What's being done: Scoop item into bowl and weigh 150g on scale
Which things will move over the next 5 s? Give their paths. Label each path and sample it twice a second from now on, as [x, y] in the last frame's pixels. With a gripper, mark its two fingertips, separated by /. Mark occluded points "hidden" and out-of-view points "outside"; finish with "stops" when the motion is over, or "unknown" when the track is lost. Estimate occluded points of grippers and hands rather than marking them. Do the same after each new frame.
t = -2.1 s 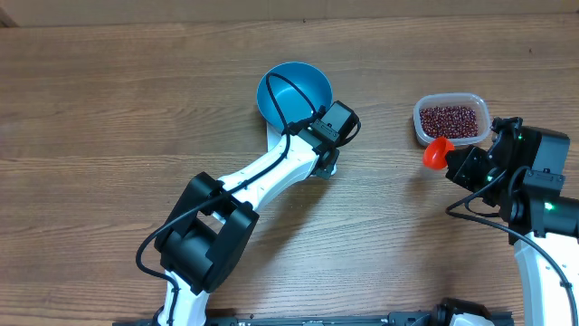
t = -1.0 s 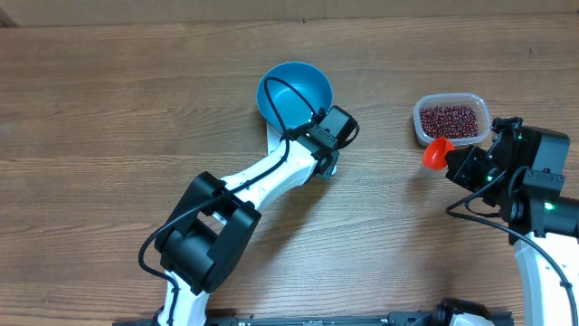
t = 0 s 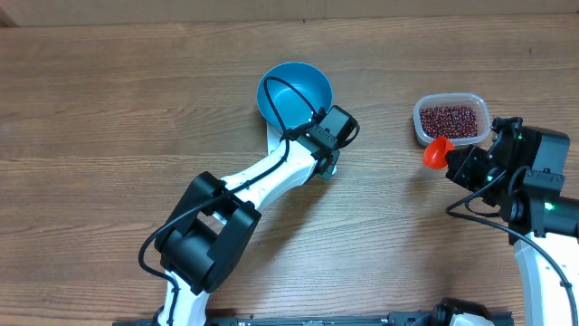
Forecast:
robot's left gripper: [310, 156]/[310, 156] [309, 156]/[309, 156] [308, 156]/[308, 156] [308, 156]/[308, 156] [307, 157]/[307, 157] [305, 159]/[305, 159] [309, 155]/[309, 155] [309, 155]/[309, 155] [309, 155]/[309, 155] [305, 160]/[306, 160] [320, 148]/[320, 148]

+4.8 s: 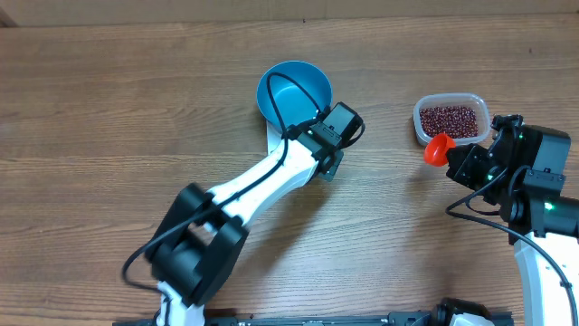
robot's left gripper: [314, 156]/[314, 156] [318, 144]/[318, 144] [298, 108]/[298, 108] [301, 119]/[301, 120] [301, 119]/[302, 119] [303, 123]/[304, 123] [307, 126]/[307, 126] [308, 126]/[308, 126] [310, 127]/[310, 127] [306, 109]/[307, 109] [284, 98]/[328, 120]

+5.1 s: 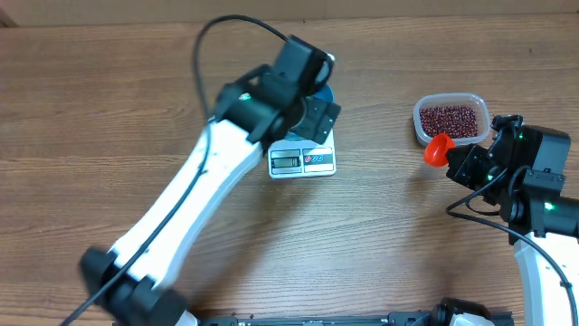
orange scoop: [441, 150] [441, 152] [441, 152] [441, 152] [440, 152] [443, 142] [456, 112] [461, 114] [467, 116] [462, 119] [458, 120]
robot's left gripper: [278, 94]/[324, 115] [257, 112]/[307, 136] [249, 157]/[295, 177] [242, 158]/[288, 179] [238, 150]/[284, 172] stops
robot's right gripper: [449, 155]/[450, 155] [449, 156]/[449, 156] [449, 156]/[449, 156] [449, 156]/[449, 156] [450, 154]/[450, 154] [448, 144]/[449, 144] [463, 111]/[463, 111] [475, 110]/[475, 110] [469, 115]/[469, 115] [461, 120]/[461, 120] [453, 119]/[453, 119]

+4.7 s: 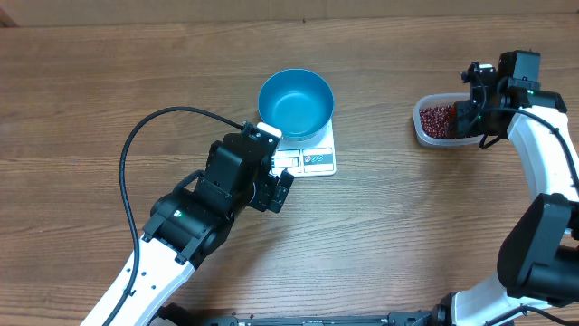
orange scoop: [460, 120] [456, 120] [454, 120] [451, 120] [447, 120] [448, 121] [452, 121] [457, 121] [460, 117] [455, 109] [451, 101]
portion of red beans: [447, 121] [447, 121] [445, 121] [443, 121] [439, 121] [440, 120] [445, 120] [451, 119] [452, 116] [447, 107] [441, 99]
robot's right gripper: [459, 121]/[459, 121] [450, 119]/[450, 119] [447, 120]/[447, 120] [448, 124]/[448, 124] [444, 124]/[444, 124] [451, 126]/[451, 126] [461, 128]/[462, 128] [466, 127]/[466, 127] [472, 124]/[472, 124] [471, 118]/[471, 118] [465, 111]/[465, 111]

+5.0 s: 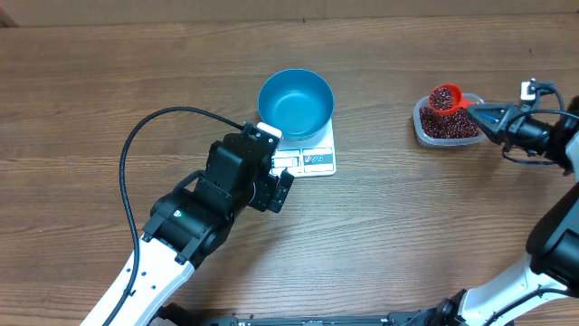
orange scoop: [451, 101] [399, 98] [359, 98] [328, 98] [315, 93] [312, 89] [314, 85] [325, 72] [336, 59] [359, 52] [423, 72]
portion of red beans: [441, 99] [391, 97] [351, 99] [320, 99] [308, 93] [304, 97] [301, 106] [299, 109] [298, 113] stops
robot's right gripper: [465, 111]/[465, 111] [418, 106]/[418, 106] [379, 103]/[379, 103] [345, 102]/[345, 102] [331, 96]/[331, 96] [331, 95]/[331, 95] [331, 95]/[331, 95] [331, 81]/[331, 81] [334, 78]/[334, 78] [386, 53]/[386, 52] [453, 65]/[453, 65]

